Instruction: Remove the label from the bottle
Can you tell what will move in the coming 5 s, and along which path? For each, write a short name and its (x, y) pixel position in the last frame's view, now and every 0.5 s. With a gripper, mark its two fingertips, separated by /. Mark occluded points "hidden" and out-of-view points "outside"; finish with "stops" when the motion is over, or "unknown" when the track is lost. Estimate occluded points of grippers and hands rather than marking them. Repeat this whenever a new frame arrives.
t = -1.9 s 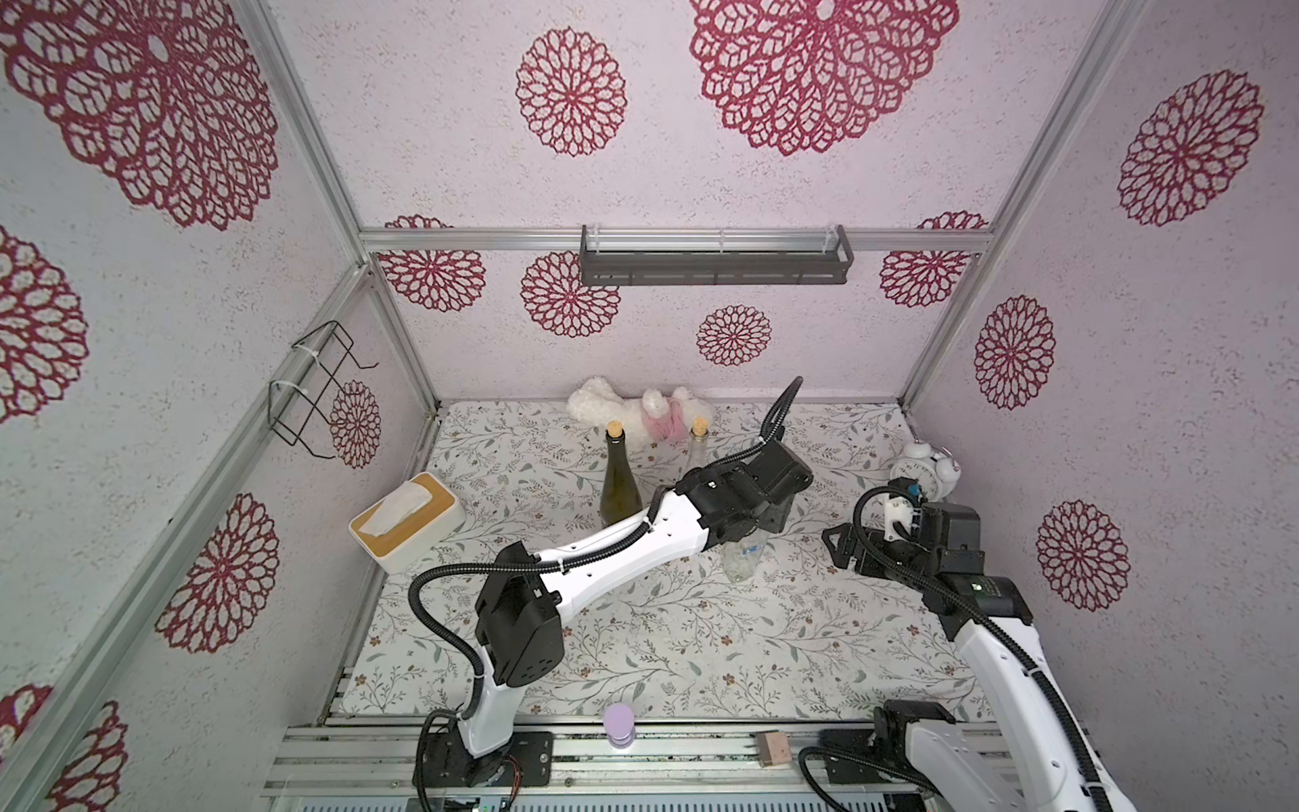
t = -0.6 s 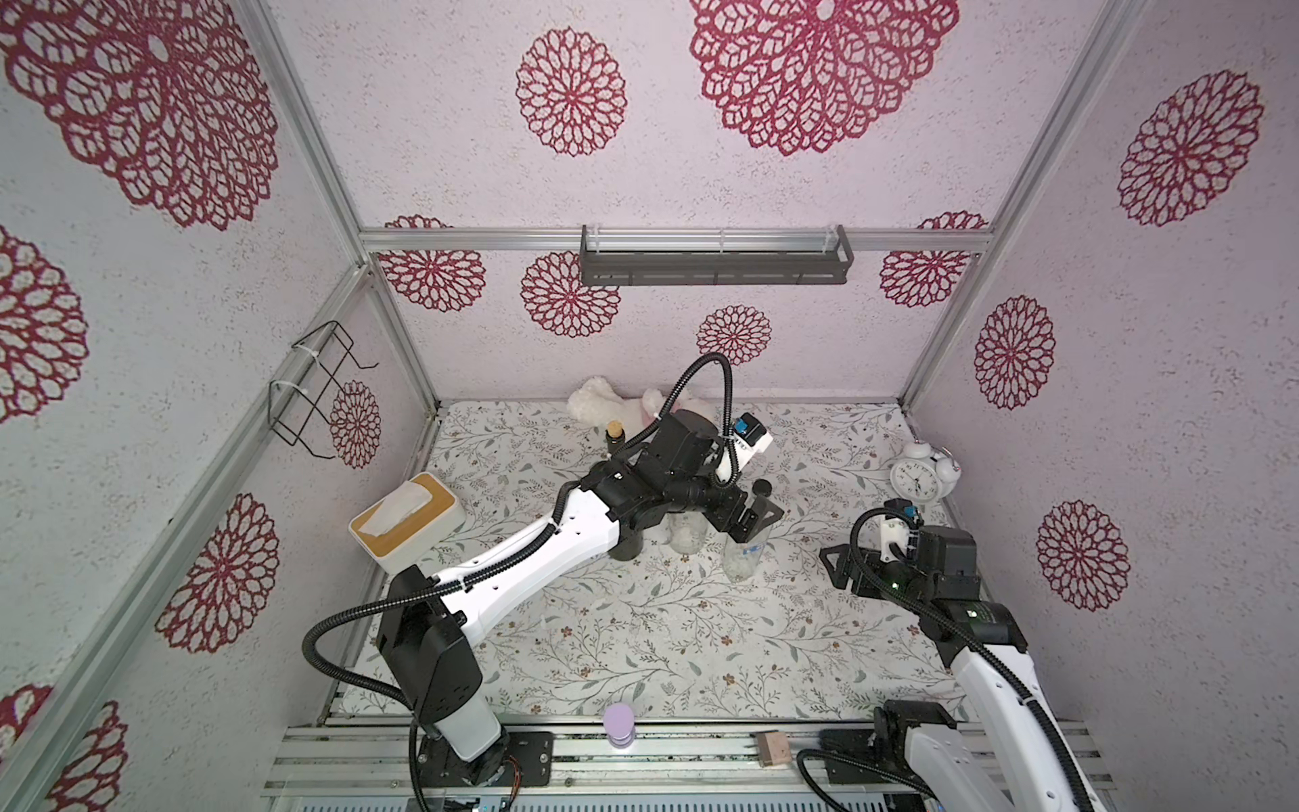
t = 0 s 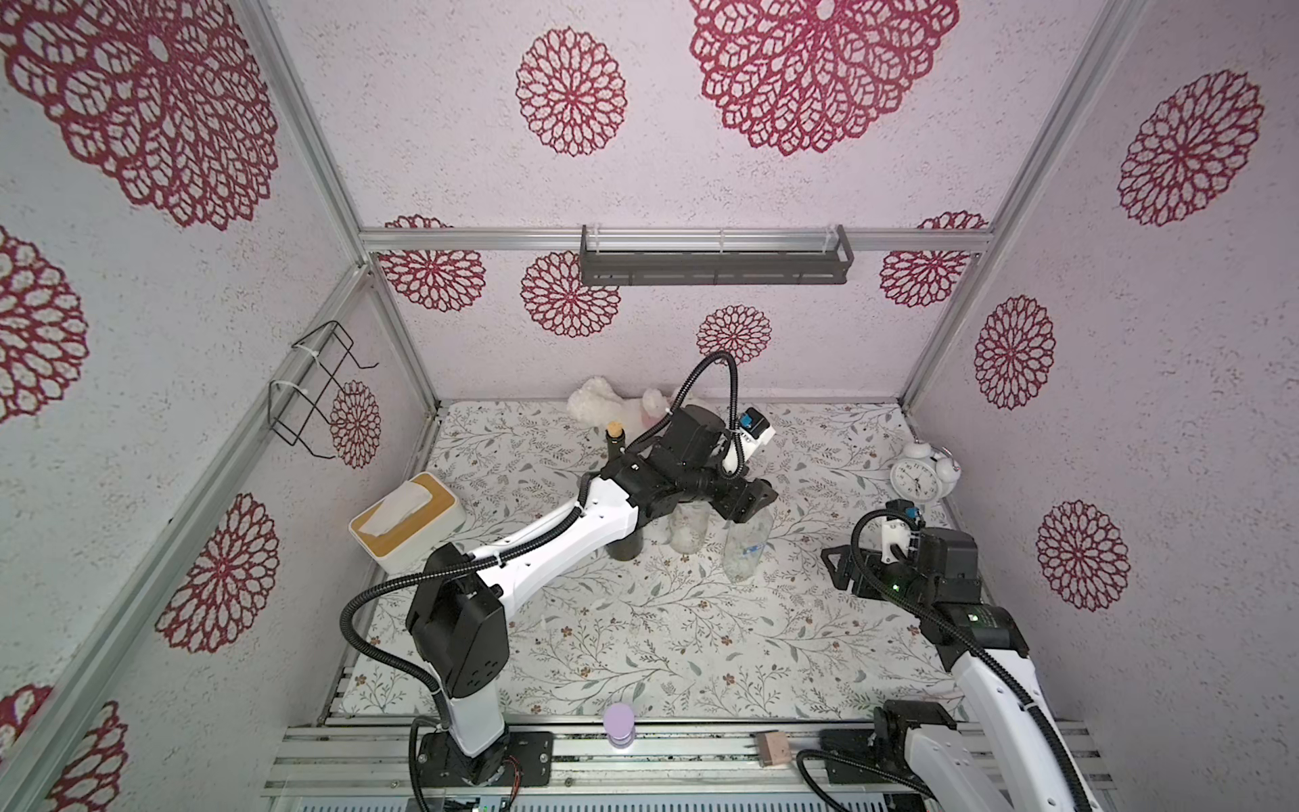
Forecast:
robot's right gripper: (823, 554)/(863, 561) (824, 555)/(864, 563) (819, 556)/(859, 562) (800, 555)/(839, 555) (788, 556)/(825, 553) (785, 555)/(822, 552) (776, 559)/(811, 553) (760, 555)/(789, 547) (750, 551)/(777, 543) (750, 544)/(773, 538) (747, 538)/(766, 533)

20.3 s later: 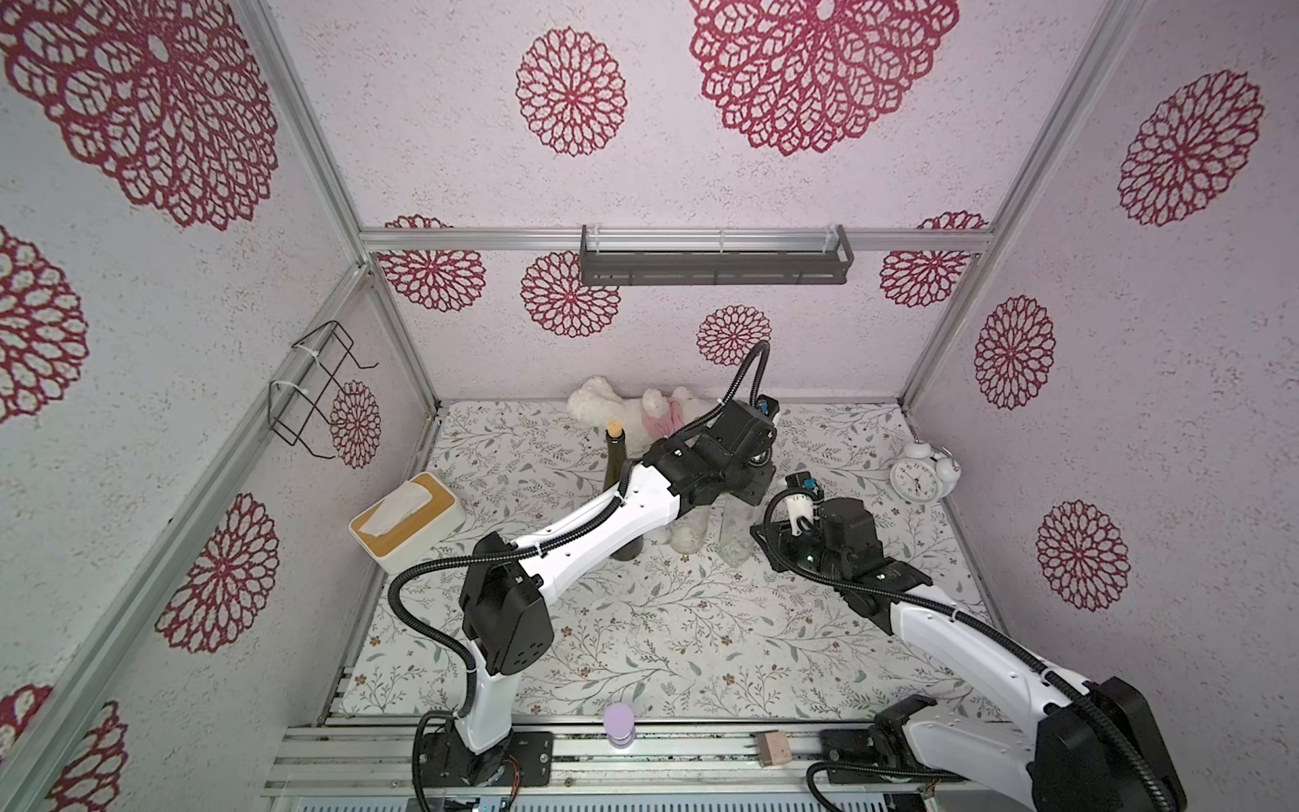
small blue label: hidden hidden hidden hidden (757, 532) (761, 532) (765, 532) (771, 533) (777, 533) (784, 526) (787, 517)
robot's right gripper: (751, 530)/(760, 528) (747, 532)/(756, 530) (750, 530)/(752, 530) (756, 531)/(757, 530) (760, 532)/(762, 531) (763, 533)/(765, 533) (769, 535)/(771, 535) (774, 536)/(775, 536) (783, 536)/(785, 536) (791, 527)/(793, 527) (792, 516)/(794, 516)

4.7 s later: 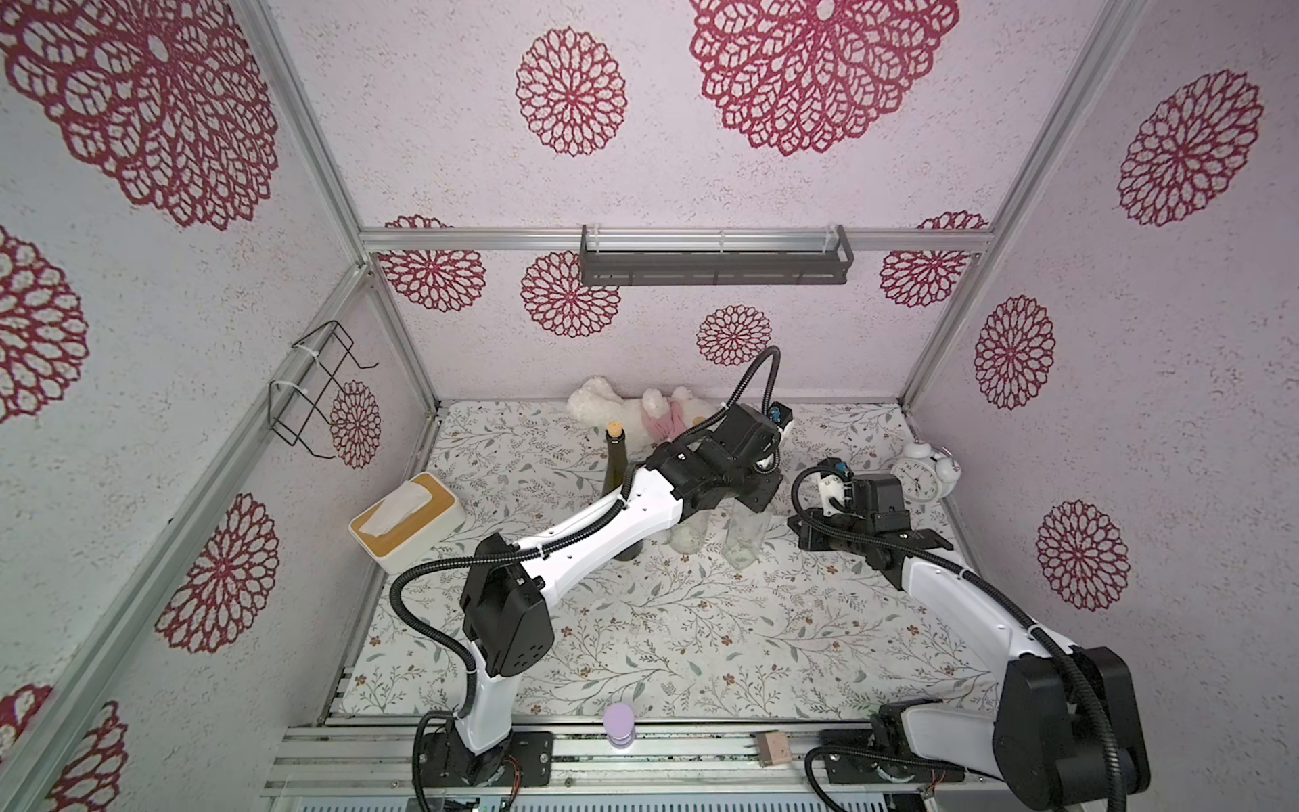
clear bottle with black cap: (749, 524) (749, 521) (751, 518) (753, 510) (753, 501) stops
small blue label: (786, 522) (790, 515) (800, 512) hidden hidden hidden (845, 570) stops
robot's left gripper: (757, 469)/(772, 479) (758, 470)/(773, 480) (760, 469)/(775, 479) (763, 456)/(778, 465) (762, 450)/(777, 460) (760, 441)/(782, 455) (757, 427)/(795, 450) (757, 410)/(806, 441) (746, 394)/(798, 425) (688, 395)/(743, 420) (673, 421)/(724, 441)
robot's right gripper: (790, 522)/(792, 522) (790, 512)/(792, 512) (806, 503)/(808, 503) (841, 547)/(844, 547) (837, 577)/(839, 577) (830, 571)/(840, 574) (830, 564)/(851, 570) (840, 549)/(863, 557) (842, 505)/(884, 519) (826, 498)/(872, 510) (823, 494)/(865, 504)

